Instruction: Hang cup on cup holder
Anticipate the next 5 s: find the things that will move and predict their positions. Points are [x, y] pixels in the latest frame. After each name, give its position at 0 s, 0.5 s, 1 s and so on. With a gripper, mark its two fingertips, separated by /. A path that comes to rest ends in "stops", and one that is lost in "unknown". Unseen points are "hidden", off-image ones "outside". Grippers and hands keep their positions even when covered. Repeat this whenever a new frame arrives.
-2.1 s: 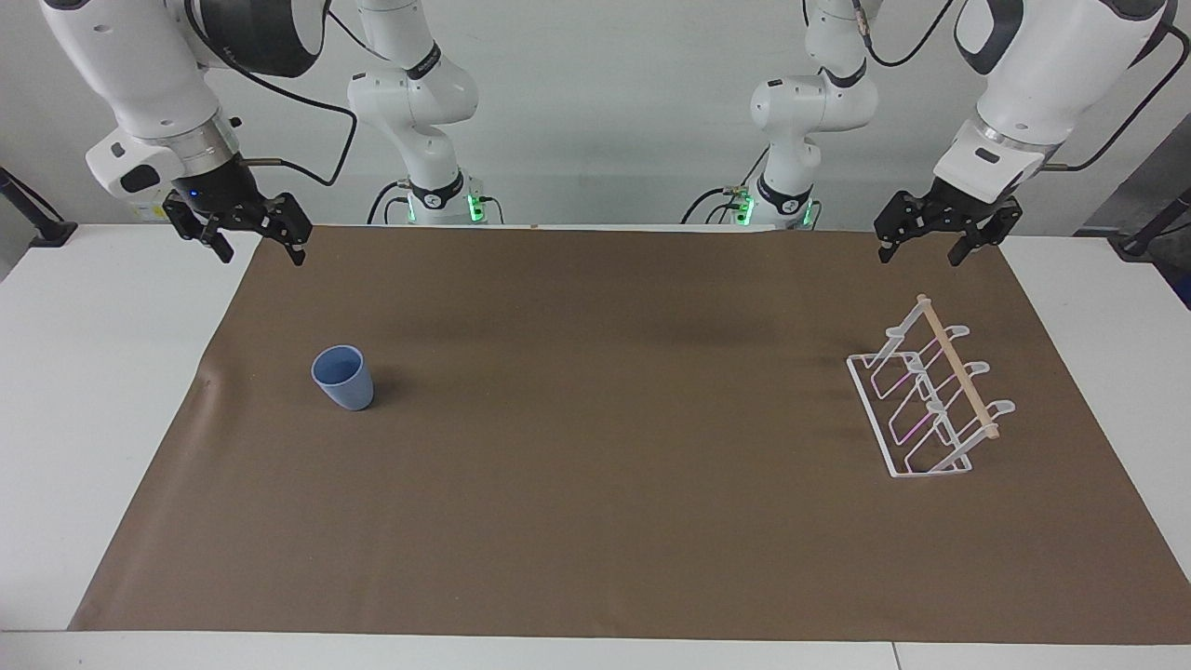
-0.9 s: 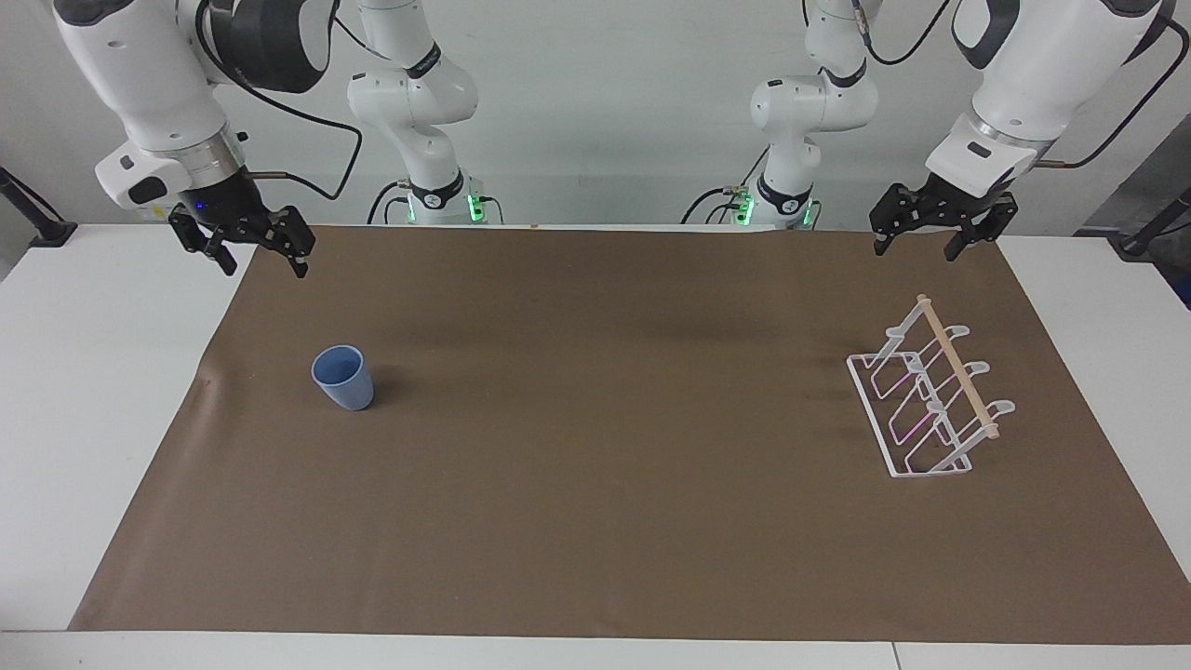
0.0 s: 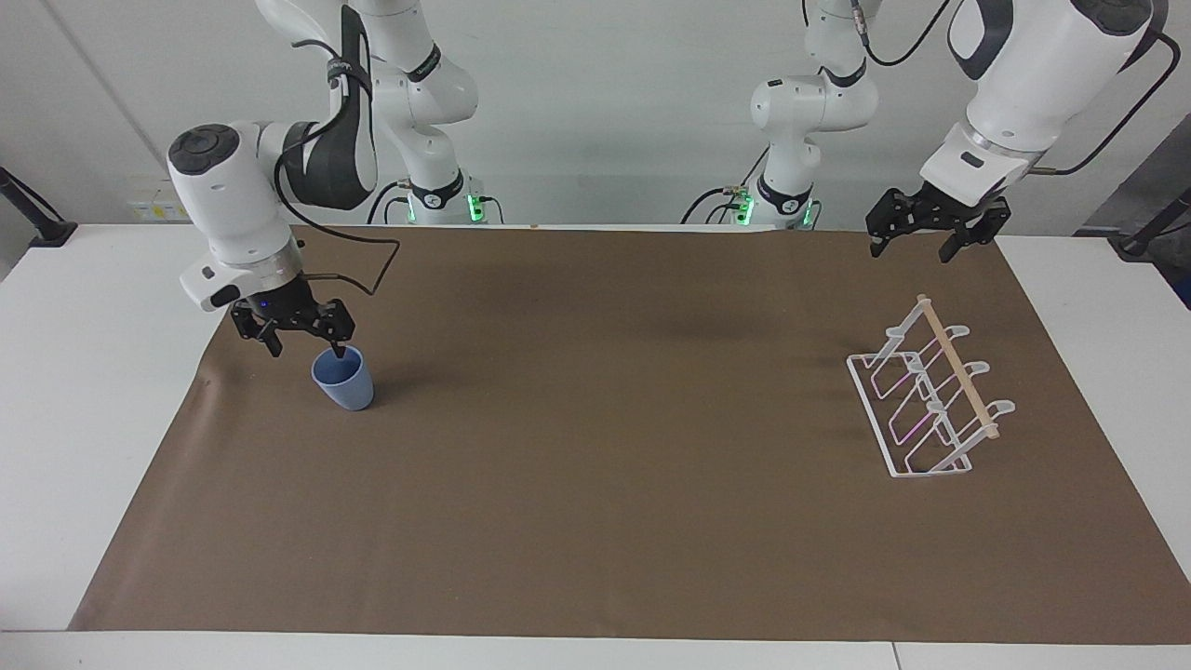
blue plastic cup: [342, 378] [342, 378] [342, 378] [342, 378] [342, 378] [346, 372] [357, 376] [373, 382] [424, 385] [491, 364] [558, 343]
robot's left gripper: [878, 251]/[943, 255] [877, 252]/[941, 256] [876, 252]/[941, 256] [877, 251]/[941, 255] [876, 251]/[940, 255] [876, 251]/[940, 255] [874, 252]/[938, 255] [875, 252]/[936, 253] [859, 252]/[901, 243] [851, 250]/[869, 228] [817, 257]/[815, 224]
robot's right gripper: [281, 353]/[340, 354] [322, 369]/[378, 367] [332, 364]/[387, 361] [339, 363]/[392, 360] [353, 365]/[384, 363] [366, 365]/[369, 365] [368, 365]/[371, 365] [387, 368]/[390, 367] [435, 364]/[437, 362] [495, 340]/[497, 338] [554, 320]/[555, 317]

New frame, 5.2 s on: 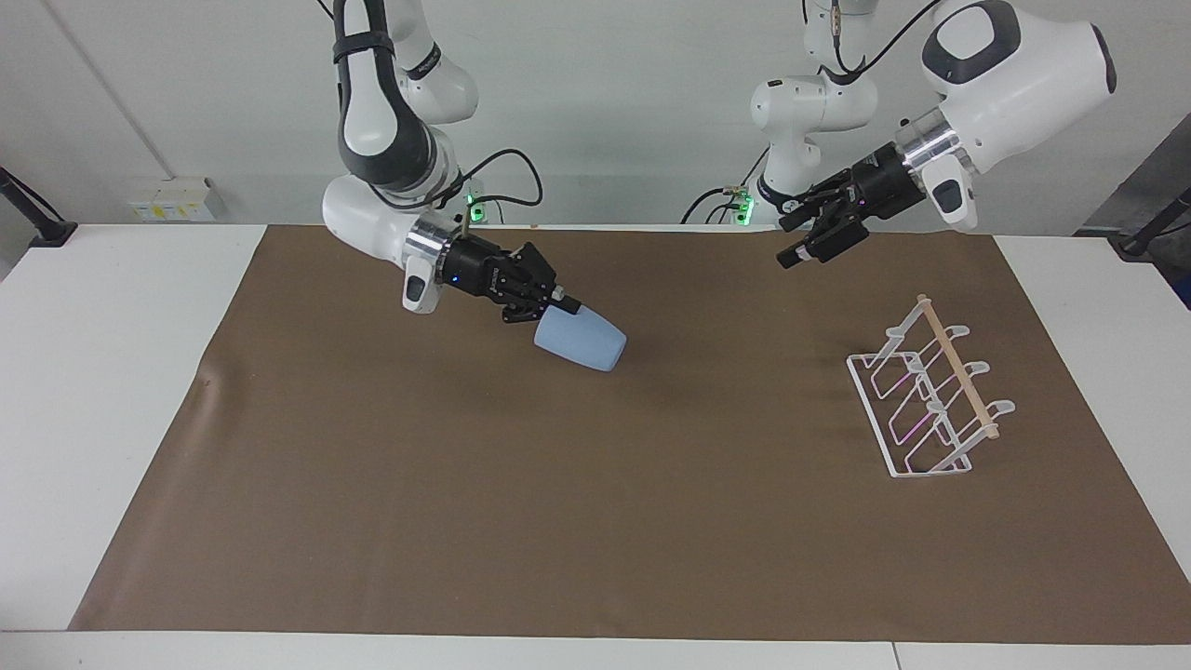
blue plastic cup: [579, 337] [636, 291] [660, 265] [670, 259] [676, 259] [676, 259] [674, 260] [671, 262] [673, 264] [686, 269] [763, 303]
robot's left gripper: [785, 261]/[786, 227] [734, 288]/[739, 256] [747, 309]/[752, 281] [695, 284]/[716, 265] [695, 280]/[726, 265] [688, 276]/[722, 263] [684, 279]/[712, 269] [682, 283]/[706, 273] [684, 285]/[706, 274] [697, 293]/[720, 281] [780, 327]/[804, 308]
robot's right gripper: [576, 313]/[577, 311] [640, 265]/[641, 262] [655, 233]/[656, 230] [671, 231]/[672, 228] [675, 229]/[676, 226] [675, 231]/[676, 228] [674, 232]/[675, 229] [672, 235]/[673, 232] [665, 249]/[672, 232] [652, 259]/[670, 212] [629, 272]/[661, 223]

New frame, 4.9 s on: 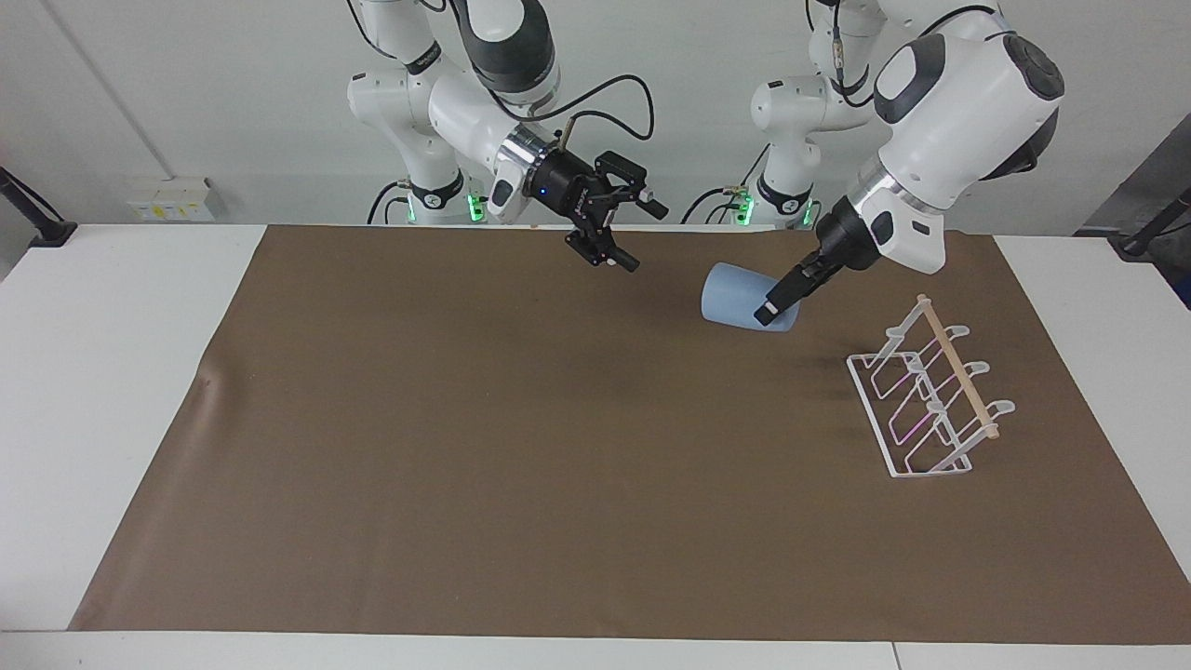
blue plastic cup: [748, 298] [840, 333] [912, 355] [981, 391] [979, 402] [965, 398] [953, 398] [944, 406] [918, 428] stops
robot's left gripper: [767, 322]/[790, 304] [853, 349]/[881, 324] [929, 367]/[957, 340] [995, 407]/[1029, 379] [986, 412]/[1023, 386] [972, 409]/[1009, 385] [958, 410]/[995, 387] [954, 409]/[996, 383] [948, 407]/[998, 378] [918, 383]/[975, 362] [901, 335]/[962, 324]
robot's right gripper: [636, 267]/[664, 219] [595, 299]/[644, 253] [528, 323]/[575, 281] [432, 300]/[481, 259] [327, 268]/[395, 262] [284, 270]/[348, 277] [290, 275]/[353, 282] [278, 248]/[343, 255] stops

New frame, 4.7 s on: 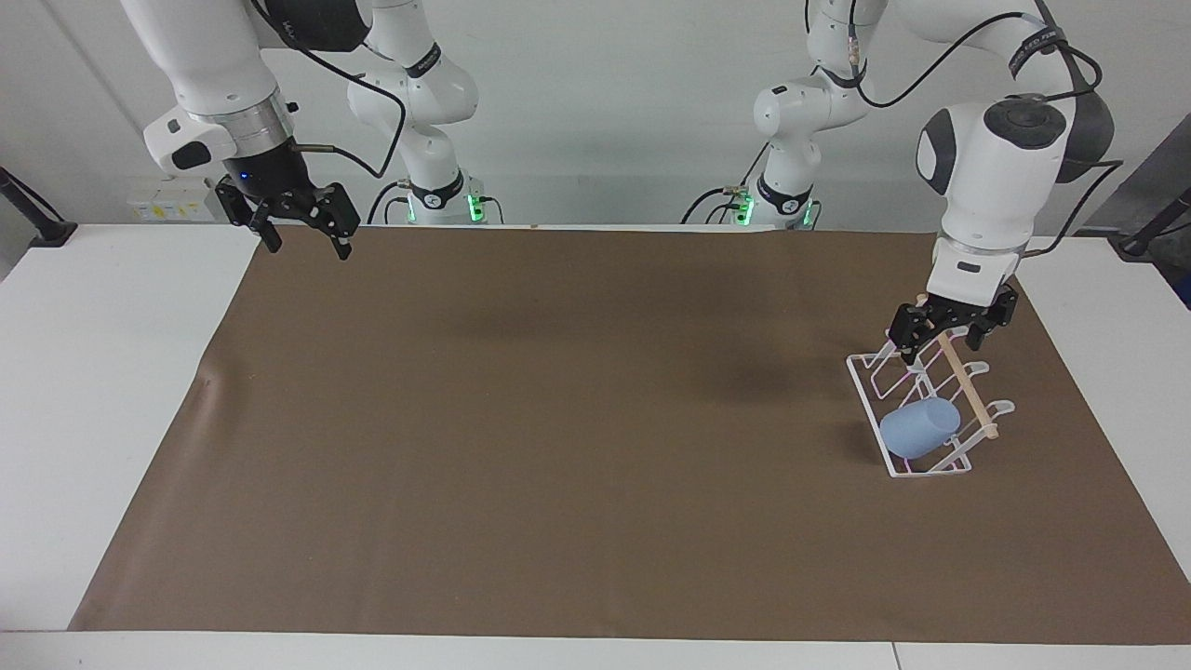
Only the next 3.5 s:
robot's left gripper: [912, 361]/[972, 347] [896, 320]/[957, 312] [903, 279]/[967, 274] [886, 269]/[952, 267] [887, 266]/[952, 266] stops

